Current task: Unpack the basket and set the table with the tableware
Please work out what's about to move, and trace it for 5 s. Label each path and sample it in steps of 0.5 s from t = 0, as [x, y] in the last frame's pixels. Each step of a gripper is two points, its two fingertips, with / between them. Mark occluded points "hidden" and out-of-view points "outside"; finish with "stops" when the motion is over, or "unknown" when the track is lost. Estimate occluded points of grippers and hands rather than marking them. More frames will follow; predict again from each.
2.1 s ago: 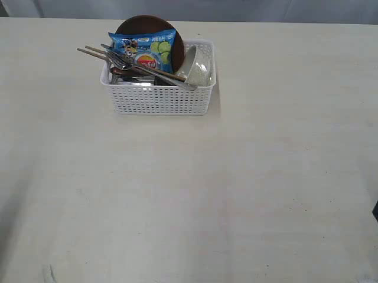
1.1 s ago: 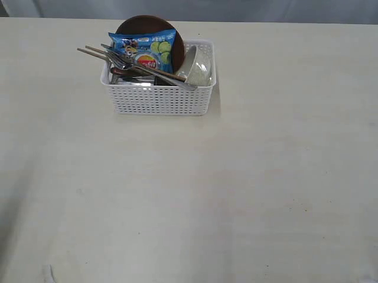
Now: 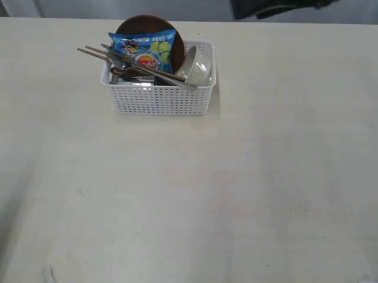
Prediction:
metal fork: [150, 70] [150, 70] [150, 71] [150, 72] [149, 68] [145, 46] [136, 43] [130, 131] [144, 163] [145, 178] [136, 184]
robot's right gripper: [237, 7]/[259, 8] [152, 48]/[173, 41] [137, 70]/[154, 61] [143, 84]/[159, 74] [151, 78]/[153, 76] [143, 56]/[145, 55] [117, 16]/[121, 15] [127, 131]/[131, 132] [149, 174]/[153, 174] [143, 183]/[146, 183] [132, 188]/[135, 189]

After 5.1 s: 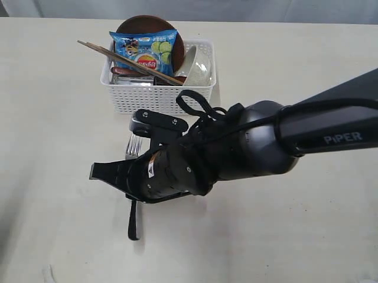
metal fork: [134, 185] [135, 191] [134, 191] [134, 191] [126, 191] [123, 192] stops
robot's right gripper: [131, 188]/[135, 188] [117, 182]/[140, 184] [128, 189]/[151, 184] [127, 188]/[134, 186] [130, 188]/[133, 187] [121, 187]/[126, 187] [114, 179]/[142, 179] [124, 53]/[153, 46] [136, 77]/[155, 64] [148, 70]/[149, 70] [134, 61]/[149, 49]

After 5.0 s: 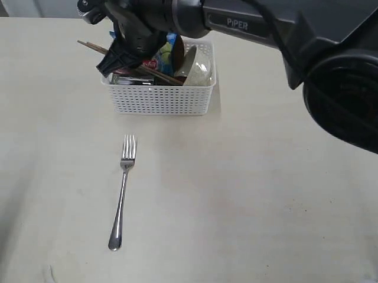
metal table knife: [141, 67] [141, 67] [141, 67] [141, 67] [141, 67] [143, 67] [144, 68] [158, 70] [190, 77] [224, 88] [240, 97]
white plastic basket: [158, 78] [158, 78] [158, 78] [158, 78] [159, 78] [162, 79] [164, 79] [179, 80] [212, 86] [245, 95] [261, 103]
wooden chopstick: [135, 63] [135, 63] [135, 63] [136, 62] [136, 62] [138, 62] [140, 62] [153, 63] [185, 70] [218, 82] [233, 91]
wooden chopstick: [129, 63] [129, 63] [129, 63] [129, 62] [129, 62] [131, 62] [132, 62] [145, 64] [177, 71] [210, 83] [226, 91]
blue chip bag: [144, 52] [144, 52] [144, 52] [144, 52] [144, 52] [145, 52] [146, 52] [159, 54] [190, 59] [221, 67] [236, 75]
brown round plate: [149, 47] [149, 47] [149, 47] [149, 47] [150, 47] [151, 47] [152, 48] [164, 49] [193, 55] [221, 63] [236, 70]
white ceramic bowl: [195, 67] [195, 67] [195, 67] [195, 67] [196, 67] [198, 67] [200, 67] [213, 68] [244, 73] [275, 81] [291, 89]
brown wooden spoon: [148, 75] [148, 75] [148, 75] [148, 75] [149, 76] [152, 76] [154, 76] [168, 78] [198, 84] [229, 94] [244, 102]
shiny metal cup: [134, 84] [134, 84] [134, 84] [134, 84] [135, 84] [137, 85] [138, 85] [153, 87] [186, 94] [220, 106] [236, 114]
robot's right gripper: [134, 61]/[149, 49] [124, 71]/[141, 57] [129, 72]/[139, 63] [141, 62]/[141, 62] [124, 73]/[143, 53] [124, 75]/[143, 57] [162, 75]/[162, 75] [213, 68]/[213, 68] [245, 78]/[245, 78] [286, 98]/[286, 98] [260, 85]/[260, 85]

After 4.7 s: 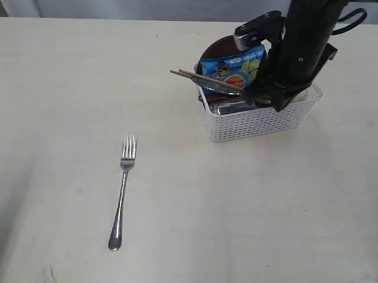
metal table knife: [238, 93] [241, 100] [244, 106] [246, 108] [246, 108] [246, 108] [245, 107] [244, 99] [251, 83] [256, 61] [223, 46]
white plastic basket: [258, 99] [263, 106] [269, 112] stops
wooden chopstick: [231, 87] [235, 93] [239, 99] [240, 102] [240, 102] [240, 102] [240, 101] [238, 98] [240, 98] stops
wooden chopstick: [223, 87] [227, 94] [231, 101] [233, 104] [233, 104] [233, 104] [233, 103] [232, 97] [234, 99] stops
blue chip bag: [233, 71] [238, 77] [244, 84] [246, 86] [246, 86] [246, 86] [246, 86] [248, 86] [251, 85] stops
brown round plate: [233, 67] [237, 73] [242, 79] [244, 82] stops
white ceramic bowl: [288, 84] [293, 92] [297, 99] [299, 102] stops
brown wooden spoon: [241, 98] [245, 105] [250, 111] [252, 114] stops
shiny metal cup: [234, 110] [237, 117] [240, 124] [242, 127] [242, 127] [242, 127] [242, 127] stops
robot's right gripper: [278, 107]/[278, 107] [259, 88]/[259, 88] [280, 121]/[280, 121] [293, 152]/[293, 152] [236, 102]/[263, 90] [222, 114]/[240, 97] [223, 113]/[240, 95] [238, 102]/[239, 100] [246, 82]/[247, 82] [252, 48]/[253, 48] [234, 6]/[235, 6]

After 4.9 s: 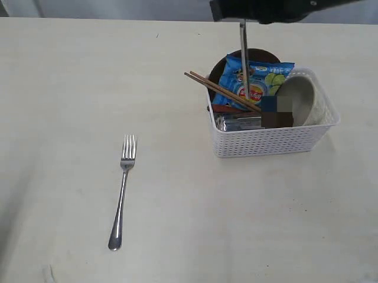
metal fork: [123, 192] [123, 192] [123, 192] [123, 192] [123, 192] [123, 192] [123, 192] [123, 192] [123, 192] [124, 192] [113, 177]
metal table knife: [243, 29] [146, 113] [96, 199] [93, 182] [105, 186] [103, 183] [98, 183] [95, 184] stops
robot's right gripper: [246, 9]/[247, 9] [154, 80]/[155, 81] [99, 171]/[99, 171] [95, 160]/[95, 160] [107, 159]/[107, 159] [107, 156]/[108, 156] [98, 153]/[116, 157] [128, 167]/[148, 165] [121, 181]/[141, 178] [118, 180]/[137, 178] [112, 168]/[115, 168]

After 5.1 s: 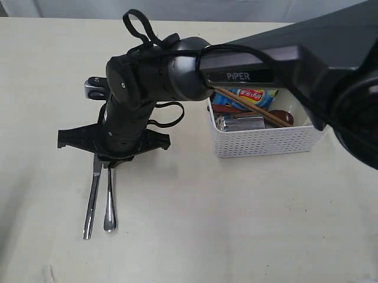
metal fork: [110, 174] [109, 183] stops
wooden chopstick: [241, 98] [241, 98] [241, 98] [241, 98] [241, 98] [241, 98] [241, 99] [241, 100] [243, 99] [248, 79] [267, 50]
wooden chopstick: [235, 100] [235, 100] [235, 100] [235, 100] [235, 100] [235, 100] [235, 100] [237, 100] [241, 100] [243, 95] [238, 101]
robot's right gripper: [108, 163]/[111, 163] [109, 170]/[111, 171] [107, 172]/[110, 172] [93, 170]/[118, 173] [135, 134]/[159, 132] [198, 78]/[220, 67] [188, 86]/[204, 70] [190, 91]/[203, 74] [197, 81]/[199, 79] [200, 38]/[201, 35] [214, 4]/[216, 1]

